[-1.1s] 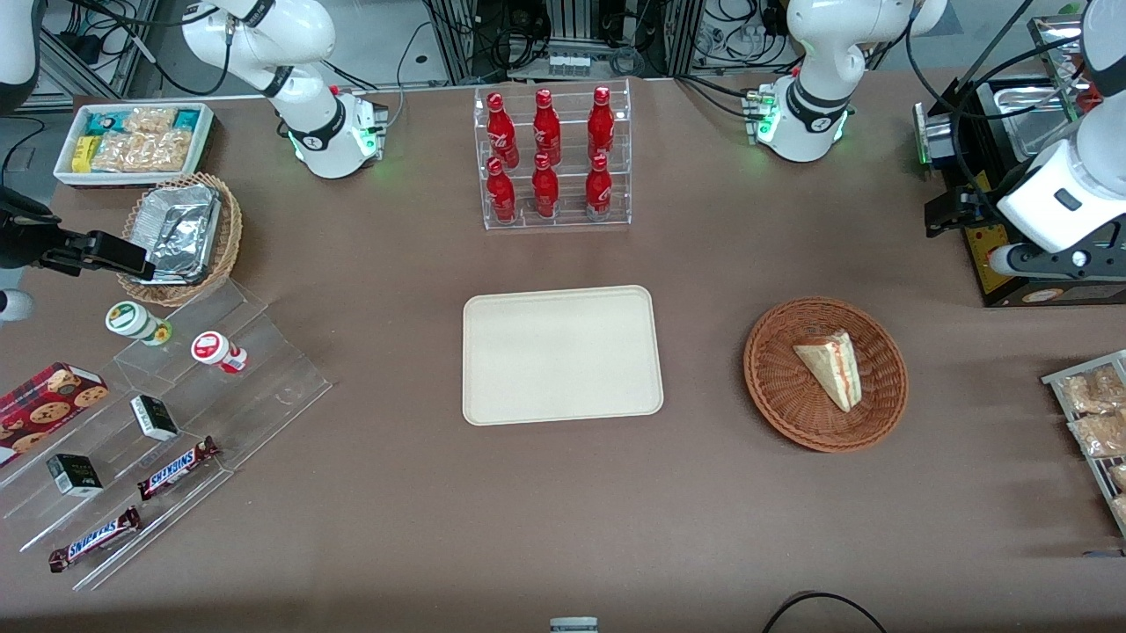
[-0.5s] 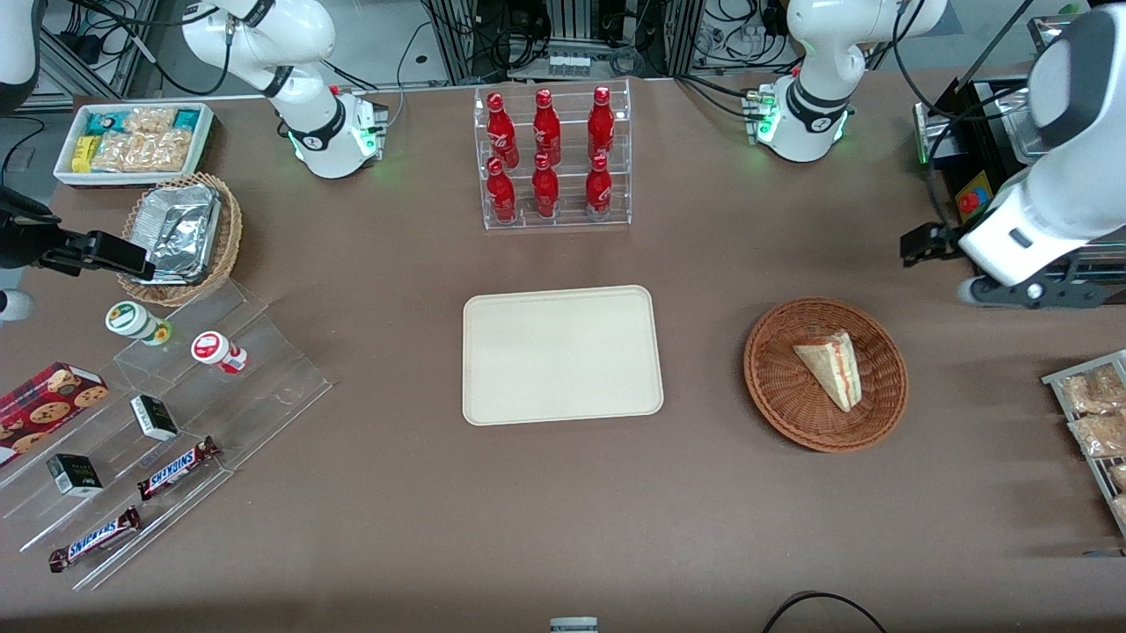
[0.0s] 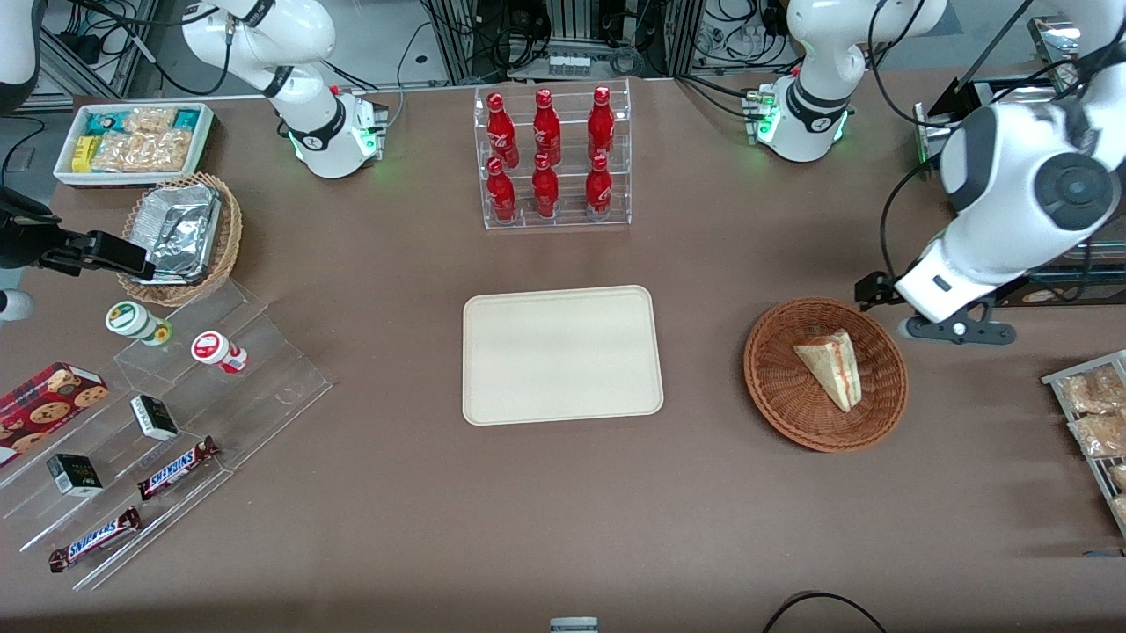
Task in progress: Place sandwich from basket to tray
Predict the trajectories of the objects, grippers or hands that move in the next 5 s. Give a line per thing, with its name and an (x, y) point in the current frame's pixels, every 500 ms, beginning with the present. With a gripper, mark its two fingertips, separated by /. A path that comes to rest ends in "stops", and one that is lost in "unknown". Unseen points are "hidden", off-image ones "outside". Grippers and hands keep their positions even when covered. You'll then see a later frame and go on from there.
triangular sandwich: (832, 368) (832, 368) (832, 368) (832, 368) (832, 368) (839, 361) (790, 365) (722, 373) (649, 373) (587, 362) (567, 355)
gripper: (863, 307)/(923, 312) (844, 328)/(898, 325) (830, 355)/(871, 330) (824, 360)/(863, 335) (813, 368)/(850, 344) (823, 347)/(843, 337) (837, 343)/(845, 339) (748, 347)/(757, 346) (641, 344)/(649, 344) (581, 334)/(589, 334) (564, 329)/(572, 327)

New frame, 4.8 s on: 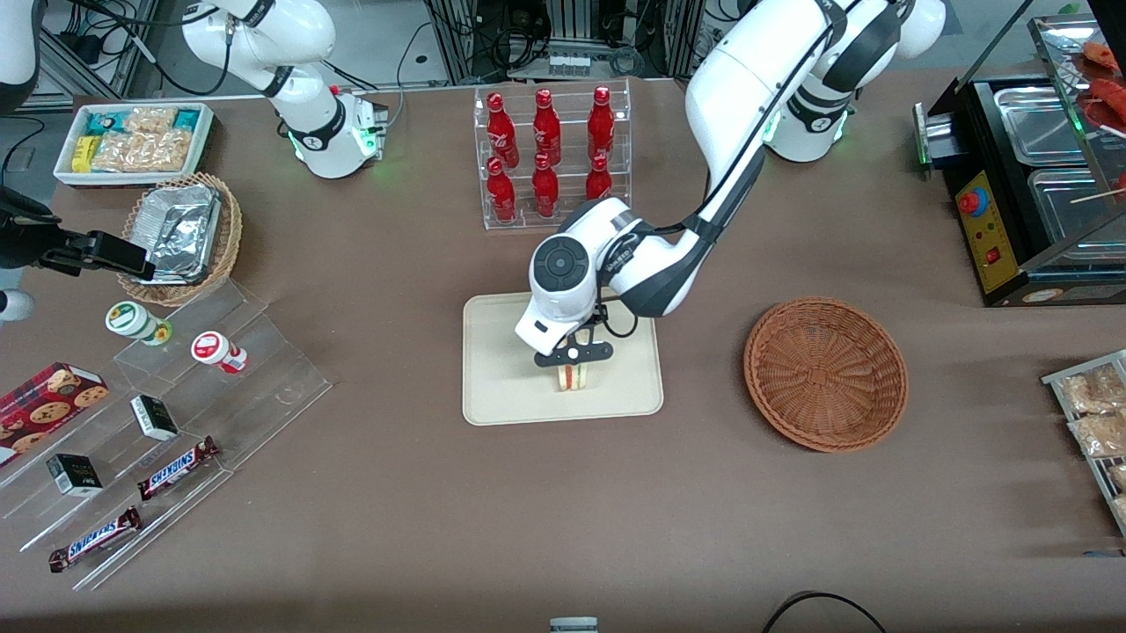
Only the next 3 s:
gripper: (567, 330)/(574, 329) (561, 327)/(568, 325) (552, 333)/(570, 329) (534, 339)/(581, 329) (574, 336)/(628, 325) (680, 349)/(738, 343) (807, 317)/(869, 322)

